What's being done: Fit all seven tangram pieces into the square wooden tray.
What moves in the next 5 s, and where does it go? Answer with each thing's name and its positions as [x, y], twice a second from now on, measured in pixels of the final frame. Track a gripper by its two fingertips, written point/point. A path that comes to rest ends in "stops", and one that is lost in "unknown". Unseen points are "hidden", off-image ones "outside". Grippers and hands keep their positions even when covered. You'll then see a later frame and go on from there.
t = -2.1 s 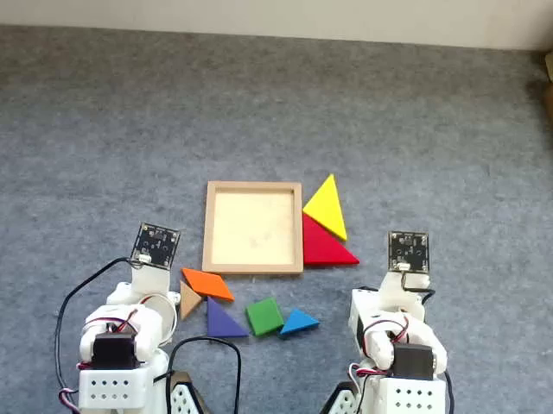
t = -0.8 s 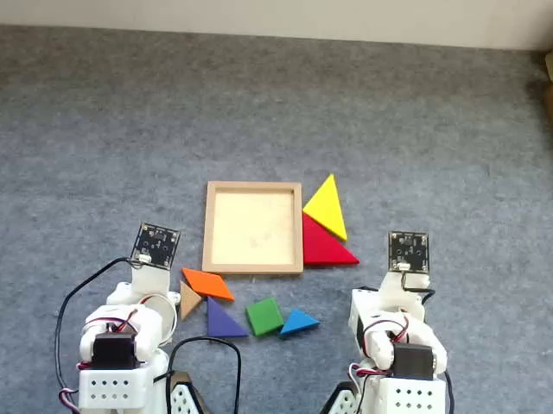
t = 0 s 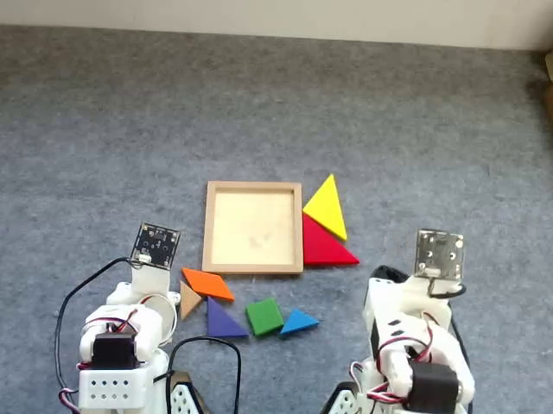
large yellow triangle: [327, 208] [327, 208] [327, 208] [327, 209] [345, 228] [367, 242] stops
right gripper: [400, 304]/[407, 304] [395, 243]/[402, 243] [352, 202]/[359, 201] [333, 198]/[340, 197] [345, 214]/[352, 212] [370, 223]/[377, 221] [379, 210]/[388, 210] [360, 222]/[380, 226] [357, 230]/[386, 237] [353, 238]/[391, 248] [355, 237]/[392, 249]

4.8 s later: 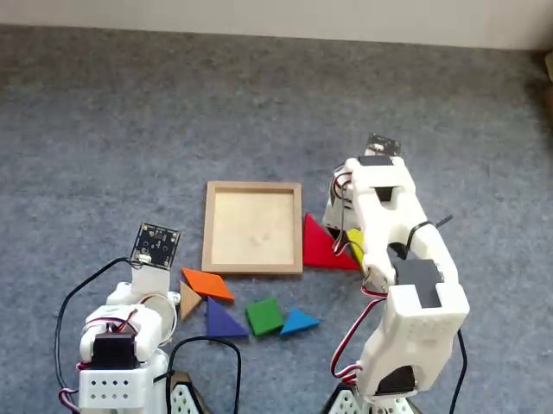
large yellow triangle: [369, 242] [369, 242] [369, 242] [370, 241] [369, 228] [321, 223] [294, 227] [291, 228] [288, 229] stops
right gripper: [354, 237]/[392, 249] [355, 237]/[390, 249] [356, 236]/[386, 248] [358, 237]/[383, 244] [358, 223]/[382, 229] [309, 223]/[333, 221] [281, 228]/[305, 224] [278, 229]/[303, 225] [275, 230]/[300, 226] [272, 230]/[298, 227] [269, 231]/[296, 227]

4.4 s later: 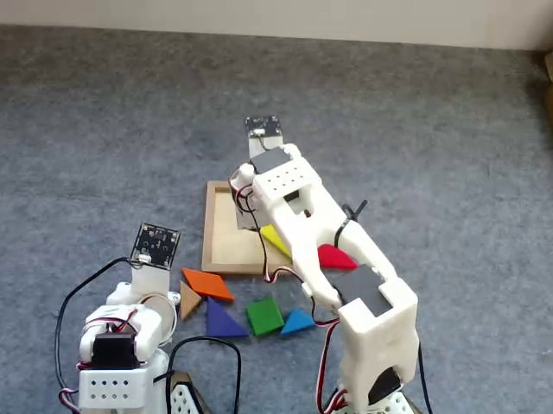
large yellow triangle: [286, 229] [285, 230] [284, 231] [282, 231] [282, 232] [281, 232] [279, 230] [276, 229] stops
large red triangle: [323, 248] [323, 248] [323, 248] [323, 248] [323, 248] [323, 248] [323, 248] [323, 248] [323, 248] [337, 245] [350, 244]
right gripper: [273, 230]/[298, 227] [269, 231]/[297, 227] [266, 232]/[295, 227] [264, 232]/[294, 226] [270, 227]/[295, 220] [276, 225]/[294, 217] [276, 231]/[289, 225] [276, 235]/[284, 231] [307, 229]/[314, 226] [328, 239]/[335, 235] [343, 245]/[352, 240]

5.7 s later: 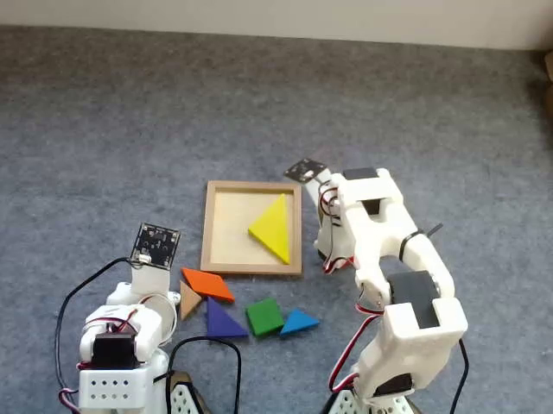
large red triangle: [360, 243] hidden hidden hidden hidden hidden hidden hidden [248, 199] [250, 199] [253, 200]
right gripper: [348, 254]/[371, 233] [352, 256]/[370, 230] [355, 252]/[371, 228] [336, 240]/[351, 218] [304, 226]/[316, 203] [271, 212]/[280, 187] [249, 217]/[256, 191] [249, 217]/[257, 187] [257, 214]/[265, 189] [257, 207]/[265, 197] [273, 206]/[279, 200]

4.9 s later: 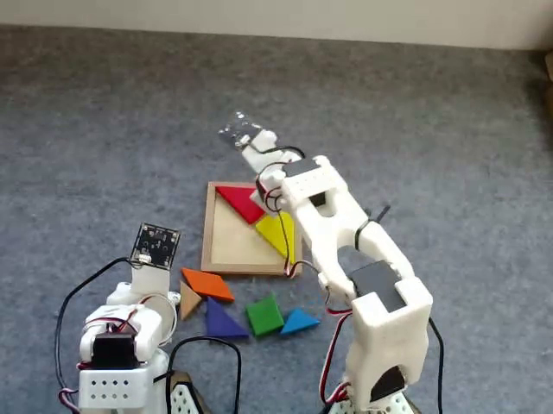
large yellow triangle: [281, 228] [281, 228] [281, 228] [281, 228] [281, 228] [281, 228] [281, 228] [281, 228] [281, 228] [286, 222] [289, 219]
green square: [264, 317] [264, 317] [264, 317] [264, 317] [264, 315] [263, 301] [261, 287] [251, 264] [233, 235] hidden hidden
square wooden tray: [252, 228] [252, 228] [252, 228] [252, 228] [252, 228] [252, 228] [252, 228] [252, 228] [252, 228] [258, 224] [262, 222]
right gripper: [271, 206]/[277, 200] [281, 208]/[287, 202] [281, 244]/[288, 239] [273, 297]/[289, 290] [254, 319]/[288, 304] [252, 307]/[282, 291] [250, 296]/[276, 278] [240, 275]/[263, 255] [224, 247]/[245, 226] [234, 248]/[257, 225] [241, 245]/[266, 222]

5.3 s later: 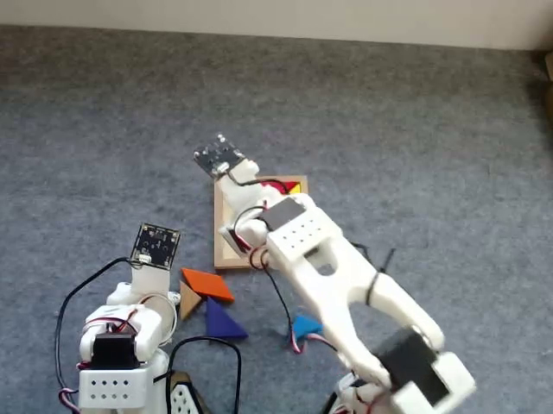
small blue triangle: [303, 328] [303, 328] [303, 328] [303, 328] [303, 328] [303, 328] hidden hidden hidden hidden [277, 324]
right gripper: [244, 241]/[270, 216] [273, 281]/[300, 259] [321, 318]/[353, 306] [327, 336]/[357, 318] [315, 343]/[333, 313] [304, 347]/[308, 310] [302, 345]/[304, 312] [301, 343]/[300, 315] [296, 341]/[296, 315] [290, 338]/[290, 313] [284, 335]/[285, 311]

